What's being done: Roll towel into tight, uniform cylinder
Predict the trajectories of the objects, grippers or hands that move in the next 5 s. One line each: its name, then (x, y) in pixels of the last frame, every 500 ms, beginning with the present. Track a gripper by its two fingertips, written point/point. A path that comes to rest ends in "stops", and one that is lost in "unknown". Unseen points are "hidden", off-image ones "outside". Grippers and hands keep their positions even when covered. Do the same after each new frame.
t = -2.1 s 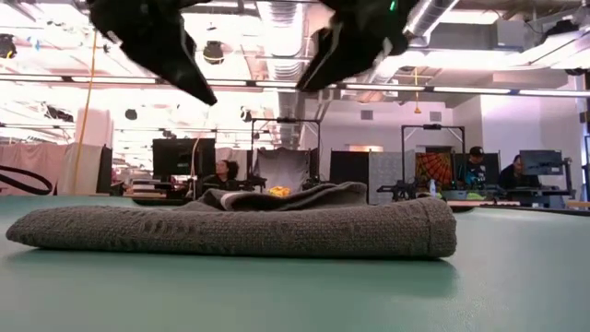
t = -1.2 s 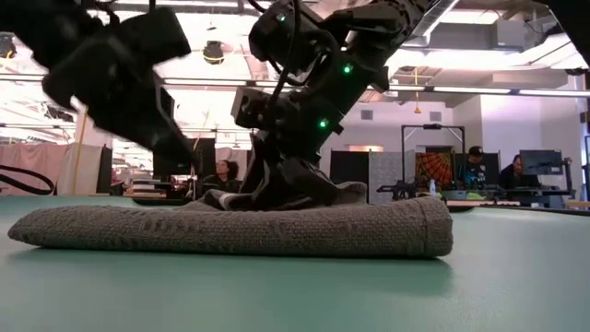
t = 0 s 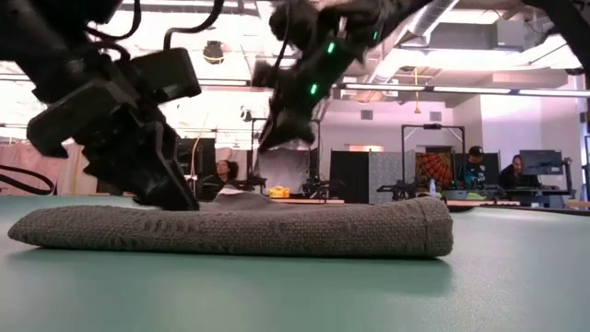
gray woven towel: (234, 225) (234, 225) (234, 225) (234, 225) (234, 225) (234, 225) (235, 225) (236, 225) (247, 216) (269, 192) (285, 185)
left gripper: (193, 211)/(200, 207) (65, 95)/(120, 101) outside (7, 185)/(111, 129) (28, 211)/(147, 141) (27, 222)/(138, 155) (42, 245)/(139, 182) (81, 249)/(155, 200) (109, 233)/(152, 199) (119, 194)/(137, 172) (168, 174)/(176, 155)
right gripper: (262, 153)/(257, 146) outside outside (498, 150)/(408, 125) (486, 163)/(400, 134) (464, 190)/(386, 150) (433, 240)/(373, 194) (439, 256)/(381, 208) (432, 230)/(397, 191) (423, 154)/(413, 128) (418, 142)/(411, 121)

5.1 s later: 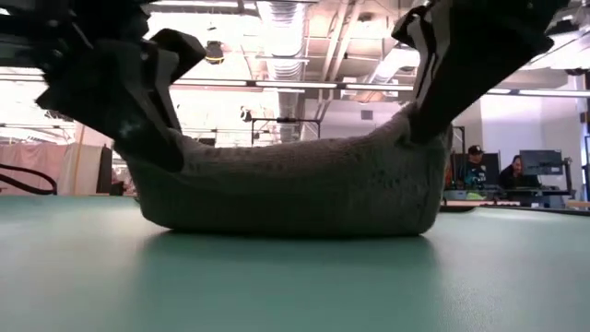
gray woven towel: (288, 184) (313, 125) (300, 148) (287, 172) (290, 195) (299, 217) (299, 220) (299, 219) (299, 218) (299, 218) (302, 223)
left gripper: (180, 171)/(186, 152) (147, 5)/(161, 0) (151, 59)/(164, 49) (154, 114)/(166, 99) (163, 158)/(174, 143) (173, 198)/(183, 183) (151, 196)/(169, 179) (111, 165)/(148, 152) (144, 84)/(157, 77) (184, 96)/(193, 89) (197, 180)/(206, 173)
right gripper: (417, 143)/(410, 123) (533, 33)/(516, 11) (493, 68)/(480, 47) (454, 103)/(443, 83) (452, 152)/(439, 132) (465, 198)/(449, 180) (479, 224)/(458, 205) (486, 225)/(459, 206) stops

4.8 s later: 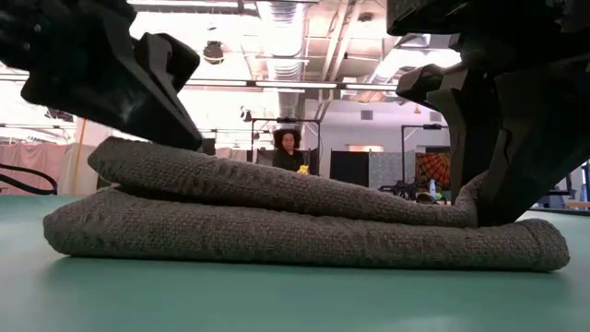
gray woven towel: (299, 219) (306, 231) (317, 217) (317, 217) (310, 226) (311, 231) (315, 227) (319, 223) (323, 219) (322, 214) (321, 213)
left gripper: (195, 151)/(203, 144) (200, 224)/(210, 217) (198, 225)/(208, 218) (198, 225)/(208, 218) (200, 224)/(210, 217) (202, 224)/(212, 217) (203, 224)/(214, 217) (204, 225)/(215, 217) (206, 225)/(217, 218) (206, 225)/(217, 218) (211, 202)/(222, 194)
right gripper: (486, 225)/(459, 206) (490, 227)/(460, 207) (555, 100)/(468, 101) (480, 31)/(447, 17) (437, 159)/(426, 149) (476, 219)/(464, 213) (514, 212)/(470, 196) (552, 205)/(477, 179) (588, 198)/(484, 161) (570, 215)/(462, 155) (555, 224)/(463, 161)

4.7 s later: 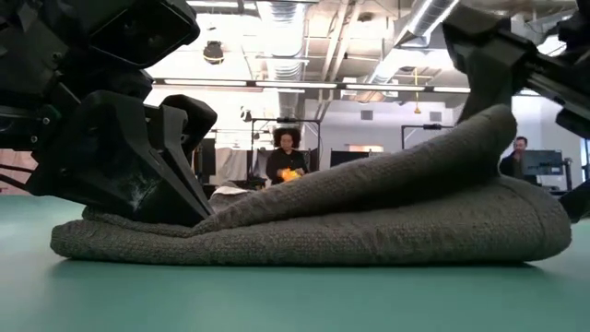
gray woven towel: (322, 212) (321, 214) (320, 217) (361, 210) (403, 197) (421, 203) (425, 204) (425, 212) (425, 221) (424, 231) (420, 231)
left gripper: (206, 225)/(217, 218) (215, 187)/(226, 179) (225, 150)/(235, 140) (240, 151)/(248, 144) (273, 171)/(281, 165) (300, 174)/(308, 170) (297, 197)/(306, 193) (296, 202)/(305, 198) (296, 202)/(304, 199) (295, 203)/(303, 199) (317, 203)/(326, 198)
right gripper: (562, 221)/(454, 152) (551, 226)/(470, 168) (539, 231)/(487, 183) (572, 222)/(542, 179) (588, 191)/(588, 159) (588, 199)/(588, 167) (588, 202)/(588, 170) (588, 207)/(588, 176) (588, 212)/(588, 182) stops

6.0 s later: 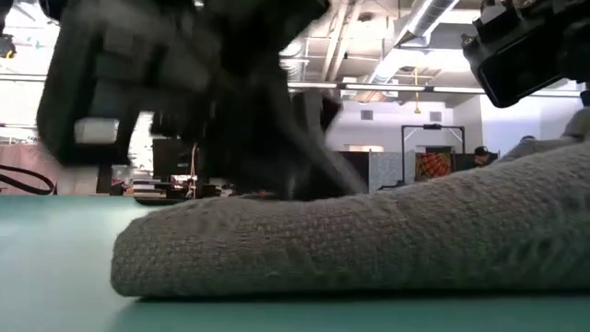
gray woven towel: (412, 232) (417, 234) (429, 234) (439, 230) (448, 228) (442, 227) (433, 225) (421, 220) (404, 209) (387, 198) (371, 192)
left gripper: (360, 203)/(371, 196) (358, 216)/(369, 211) (363, 218)/(373, 213) (364, 215)/(373, 211) (364, 213)/(373, 209) (360, 211)/(368, 206) (355, 208)/(363, 204) (342, 204)/(351, 199) (318, 198)/(326, 192) (293, 191)/(302, 186) (273, 132)/(282, 126)
right gripper: (588, 203)/(588, 175) (588, 203)/(588, 175) outside outside outside outside outside (577, 222)/(576, 172) (545, 211)/(541, 176) (513, 201)/(506, 180) (483, 202)/(476, 189)

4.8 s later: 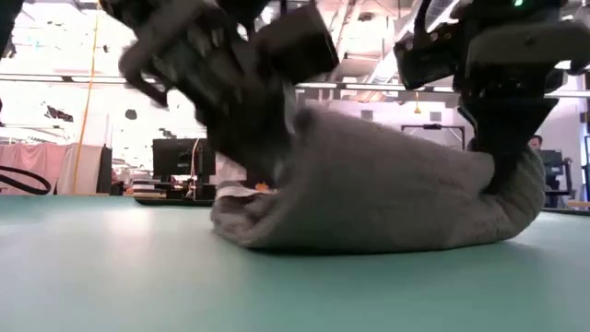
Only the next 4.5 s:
gray woven towel: (377, 191) (361, 193) (344, 192) (340, 198) (336, 200) (332, 204) (337, 210) (331, 209) (330, 209) (329, 215)
left gripper: (278, 187)/(288, 182) (265, 50)/(275, 42) (342, 79)/(353, 69) (301, 152)/(312, 145) (317, 154)/(328, 146) (306, 188)/(317, 182) (287, 215)/(296, 212) stops
right gripper: (493, 195)/(485, 183) (467, 212)/(462, 198) (446, 210)/(442, 197) (442, 211)/(438, 198) (439, 211)/(434, 198) (432, 210)/(428, 197) (436, 196)/(432, 184) (452, 122)/(445, 117) (430, 121)/(421, 115) (410, 185)/(401, 181)

